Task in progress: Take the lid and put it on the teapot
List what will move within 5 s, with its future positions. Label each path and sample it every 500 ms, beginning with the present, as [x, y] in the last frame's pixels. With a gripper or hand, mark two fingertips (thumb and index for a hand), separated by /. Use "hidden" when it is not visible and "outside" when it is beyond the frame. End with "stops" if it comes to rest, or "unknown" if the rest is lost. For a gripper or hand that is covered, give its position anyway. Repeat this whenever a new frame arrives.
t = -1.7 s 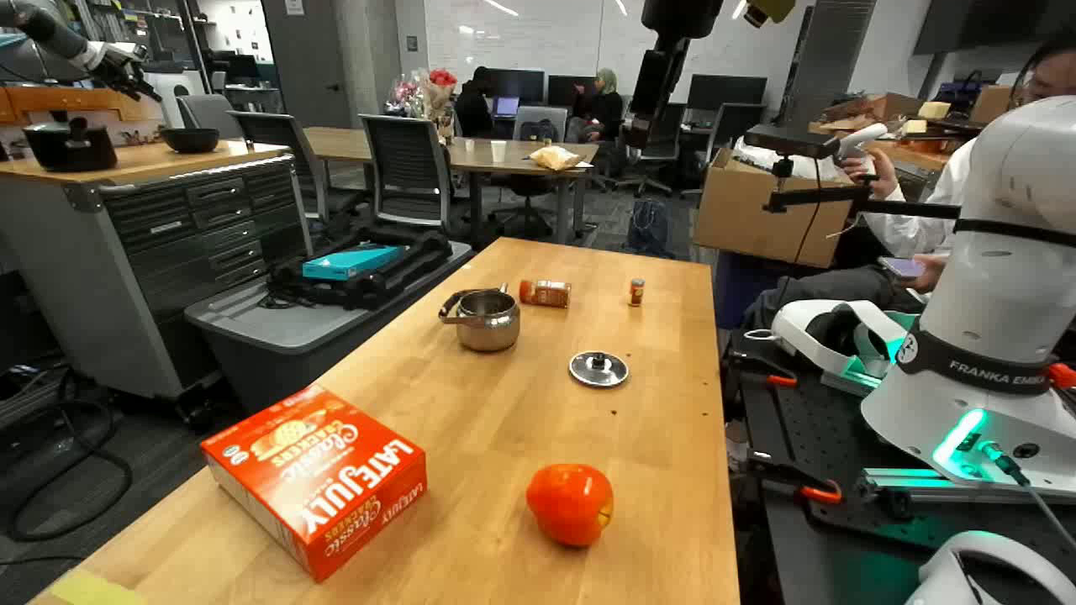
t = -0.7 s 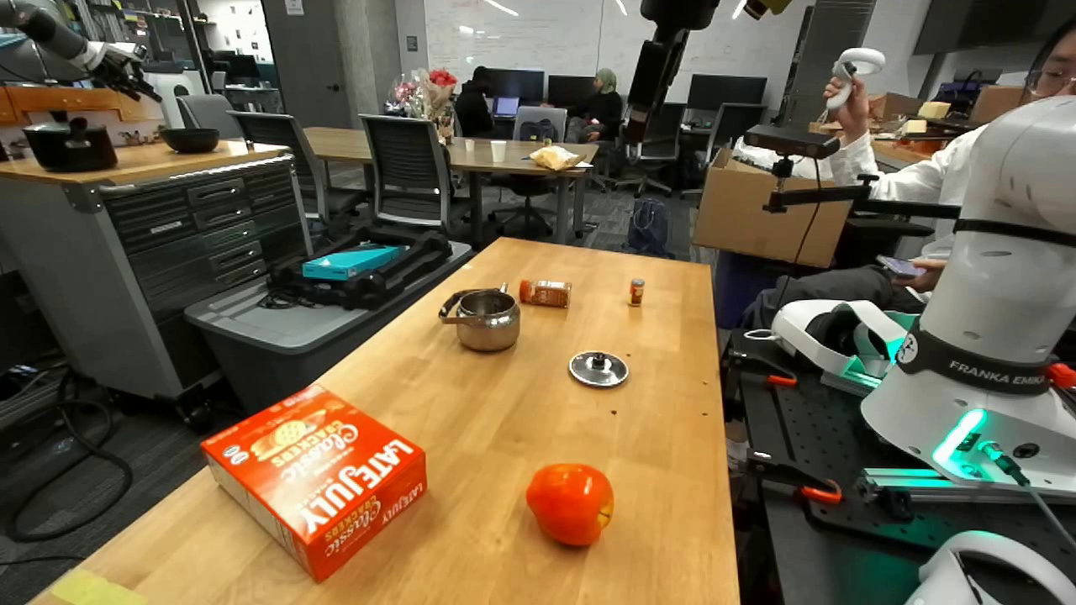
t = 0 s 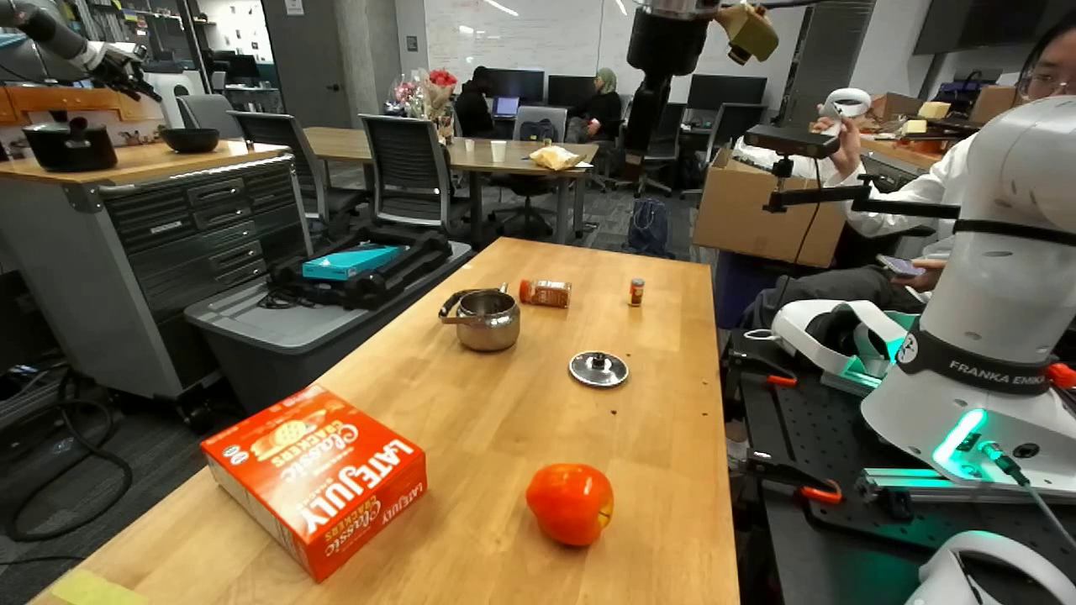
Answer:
hand on the left: [844, 119]/[817, 126] [843, 139]/[820, 147] [842, 159]/[823, 167] [837, 183]/[819, 193] [833, 200]/[815, 210] [831, 209]/[813, 220] [842, 210]/[825, 221] [850, 213]/[831, 224] [849, 219]/[829, 230] stops
gripper: [639, 152]/[629, 179] [616, 205]/[607, 232] [608, 244]/[596, 268] [615, 256]/[600, 277] [609, 277]/[595, 300] [602, 300]/[587, 325] [600, 320]/[585, 347] [606, 327]/[592, 357] [608, 333]/[595, 364] [607, 337]/[595, 367] [602, 350]/[596, 365]

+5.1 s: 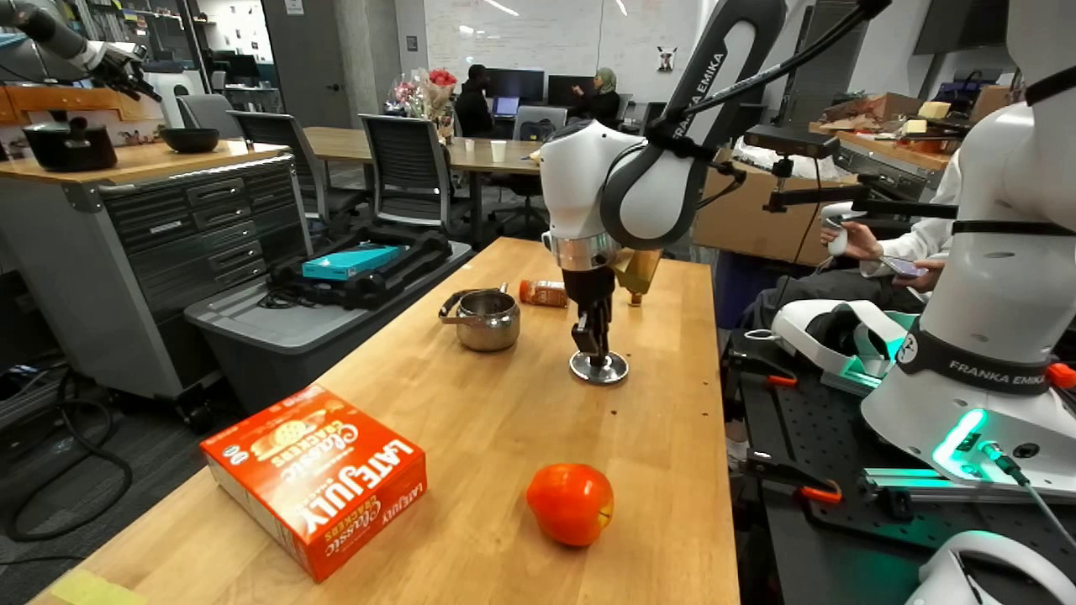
round metal lid with black knob: [599, 365] [599, 365] [590, 355] [583, 336] [577, 307] [560, 279] [544, 251] [529, 228] [518, 222] [511, 236] [504, 255]
hand on the left: [844, 222]/[824, 235] [844, 212]/[824, 223] [840, 193]/[822, 204] [831, 173]/[814, 185] [814, 162]/[796, 174] [796, 167]/[779, 178] [776, 166]/[760, 179] [755, 163]/[741, 177] [752, 178]/[737, 190] [753, 194]/[737, 205] [750, 203]/[735, 214]
hand on the right: [913, 262]/[893, 277] [913, 262]/[893, 277] [913, 262]/[893, 277] [912, 262]/[892, 277] [911, 261]/[891, 277] [909, 258]/[891, 275] [895, 256]/[883, 275] [863, 261]/[863, 279] stops
gripper: [602, 351]/[597, 364] [601, 352]/[597, 362] [597, 347]/[592, 357] [587, 327]/[582, 336] [583, 293]/[578, 302] [569, 263]/[564, 271] [549, 239]/[542, 246] [535, 212]/[527, 218] [523, 209]/[515, 215] [517, 224]/[509, 231] [511, 243]/[503, 250]

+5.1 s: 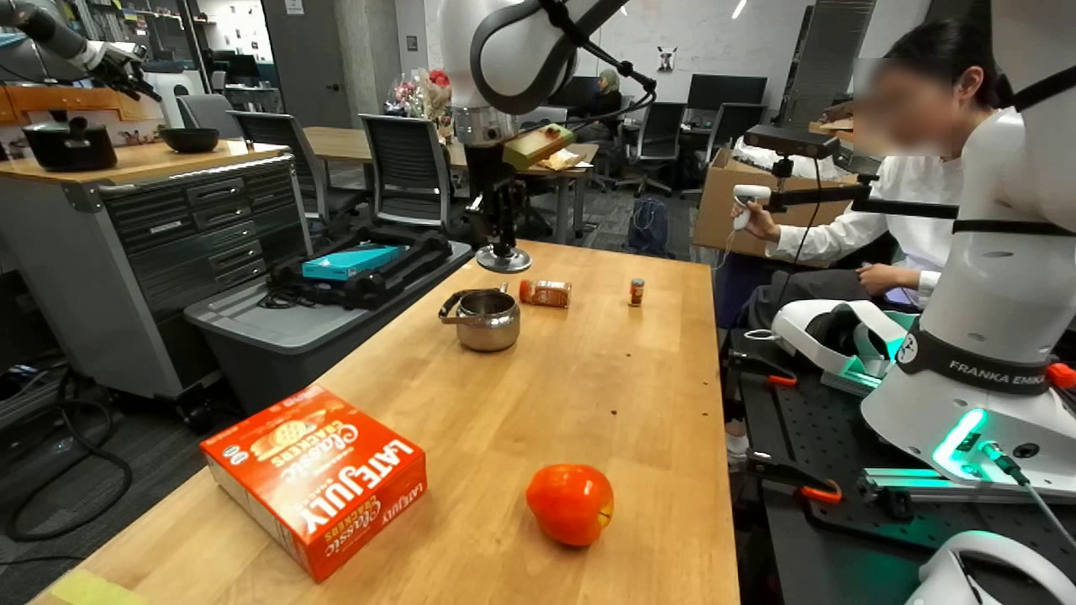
round metal lid with black knob: [503, 257] [497, 273] [493, 284] [490, 293] [488, 297] [484, 298] [486, 301] stops
hand on the left: [750, 203]/[735, 215] [747, 212]/[732, 224] [746, 216]/[731, 228] [746, 220]/[731, 230] [745, 220]/[730, 232] [745, 226]/[730, 237] [751, 234]/[735, 242] [756, 231]/[740, 242] [767, 210]/[752, 221] [785, 192]/[769, 202] [809, 173]/[792, 183]
gripper: [510, 246]/[501, 252] [503, 260]/[494, 267] [500, 271]/[492, 279] [495, 278]/[487, 286] [493, 283]/[485, 292] [489, 283]/[481, 291] [491, 286]/[483, 294] [492, 291]/[484, 299] [495, 288]/[481, 302] [498, 274]/[471, 300] [508, 264]/[483, 288]

